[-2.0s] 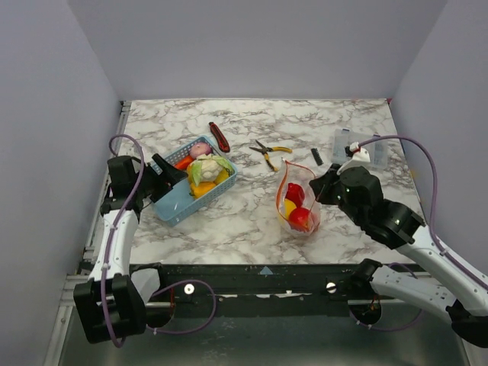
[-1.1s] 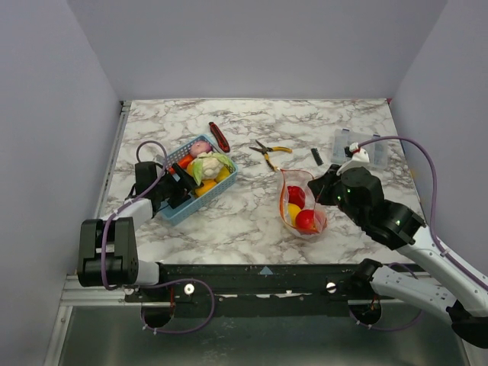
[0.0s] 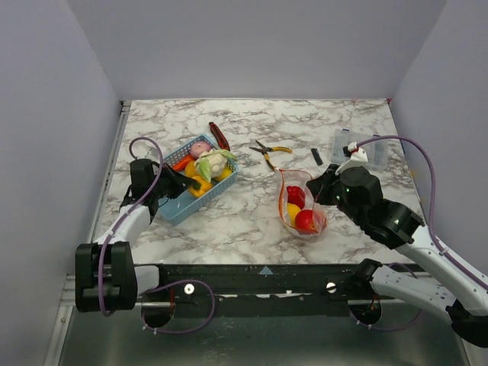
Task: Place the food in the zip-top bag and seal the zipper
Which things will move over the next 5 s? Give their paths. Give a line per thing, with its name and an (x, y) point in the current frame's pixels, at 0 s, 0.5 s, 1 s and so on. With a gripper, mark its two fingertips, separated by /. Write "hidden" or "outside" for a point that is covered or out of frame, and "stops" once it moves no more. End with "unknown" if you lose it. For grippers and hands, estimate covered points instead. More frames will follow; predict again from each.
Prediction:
clear zip-top bag: (301, 204) (300, 204) (297, 204) (296, 204) (293, 205) stops
yellow bell pepper: (198, 185) (191, 188) (223, 176) (275, 199) (288, 195) (288, 201) stops
orange-yellow mango: (194, 169) (192, 170) hidden hidden (185, 173) (185, 173) hidden hidden hidden hidden hidden
white cauliflower: (213, 164) (211, 168) (192, 190) (192, 190) hidden hidden hidden (192, 190) stops
yellow lemon: (294, 214) (293, 214) (289, 213) (288, 217) (284, 216) stops
red tomato: (306, 220) (304, 220) (301, 220) (300, 221) stops
robot's left gripper: (195, 180)/(195, 180) (187, 181)/(188, 180) (216, 172)/(217, 172) (268, 191)/(268, 192) (287, 183)/(287, 183) (282, 183)/(293, 187) (259, 172)/(272, 179) (213, 161)/(231, 165) (196, 169)/(216, 165) (211, 167)/(225, 157) (212, 173)/(223, 160)

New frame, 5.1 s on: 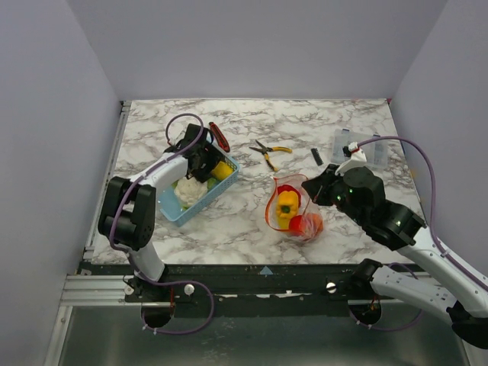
long yellow squash: (218, 169) (218, 170) (215, 171) (205, 164) (203, 158) (234, 163) (272, 183) (282, 190) (285, 196) (287, 203) (288, 209)
robot's left gripper: (212, 174)/(223, 161) (215, 174)/(222, 166) (210, 174)/(218, 166) (196, 169)/(207, 161) (197, 163)/(208, 158) (228, 161)/(237, 162) (267, 183)/(276, 185) (277, 191)/(287, 191) (279, 195)/(290, 195) (276, 197)/(292, 196) (267, 191)/(284, 192)

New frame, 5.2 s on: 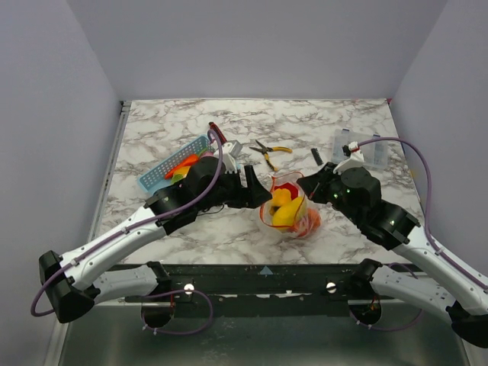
long yellow squash: (289, 212) (291, 212) (295, 211) (300, 210) (301, 206) stops
orange round fruit: (310, 220) (312, 222) (308, 228) (301, 236) (302, 231) stops
robot's left gripper: (254, 194)/(272, 195) (264, 212)/(265, 212) (278, 200)/(278, 200) (276, 200)/(276, 200) (273, 203)/(273, 203) (254, 193)/(272, 191) (227, 178)/(249, 175) (188, 160)/(211, 151) (181, 149)/(205, 140) (187, 152)/(209, 148) (196, 156)/(215, 153)
robot's right gripper: (299, 179)/(299, 179) (301, 181)/(301, 181) (308, 182)/(308, 182) (308, 185)/(308, 185) (310, 185)/(310, 185) (308, 184)/(309, 184) (306, 183)/(307, 183) (307, 182)/(307, 182) (305, 177)/(305, 177) stops

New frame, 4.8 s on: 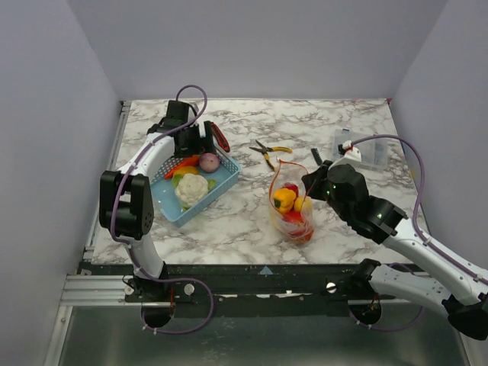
purple onion: (210, 162) (210, 162) (210, 161) (206, 150) (256, 171) (272, 190) (276, 210) stops
robot's left gripper: (193, 155)/(215, 151) (199, 163)/(217, 161) (202, 164)/(211, 162) (195, 151)/(204, 150) (244, 172)/(252, 175) (272, 189)/(280, 192) (266, 191)/(283, 196) (229, 167)/(247, 170) (181, 155)/(200, 154) (185, 151)/(201, 154) (186, 151)/(198, 155)

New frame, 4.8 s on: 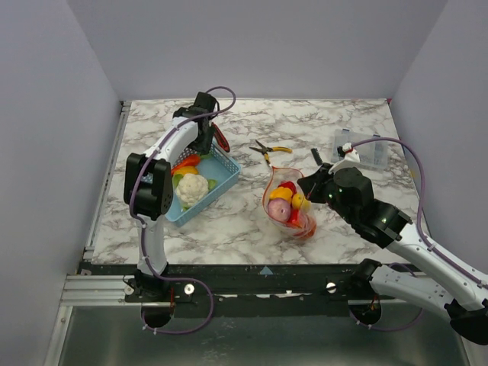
purple onion: (279, 210) (279, 210) (275, 212) (273, 213) (271, 213) (271, 213) (271, 214) (275, 218) (279, 221) stops
orange-yellow mango: (185, 173) (185, 173) (185, 174) (186, 177) (186, 179) (184, 178) (183, 179) (183, 182) stops
orange carrot: (185, 164) (185, 164) (184, 165) (183, 171) (183, 173) (182, 170) (182, 171) (184, 174) stops
robot's left gripper: (185, 150)/(199, 154) (189, 155)/(201, 160) (185, 156)/(199, 162) (197, 174)/(206, 176) (199, 165)/(211, 166) (185, 162)/(198, 166) (178, 165)/(195, 171) (196, 179)/(201, 181) (192, 167)/(207, 170) (164, 182)/(181, 172) (172, 193)/(187, 176)

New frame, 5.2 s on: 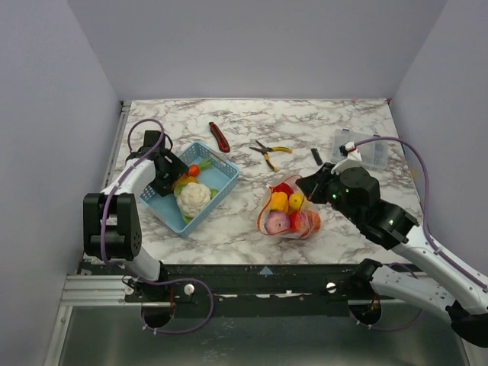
orange-yellow mango: (185, 184) (188, 182) (188, 183) (186, 184) (186, 174) (224, 172) (266, 193) (284, 198) (293, 220) stops
robot's left gripper: (172, 190)/(186, 175) (173, 177)/(175, 175) (165, 187)/(183, 170) (177, 192)/(190, 180) (169, 175)/(180, 164) (223, 161)/(235, 161) (268, 189)/(280, 195) (277, 179)/(293, 185) (266, 180)/(284, 187) (253, 209)/(268, 213) (267, 210)/(267, 210)

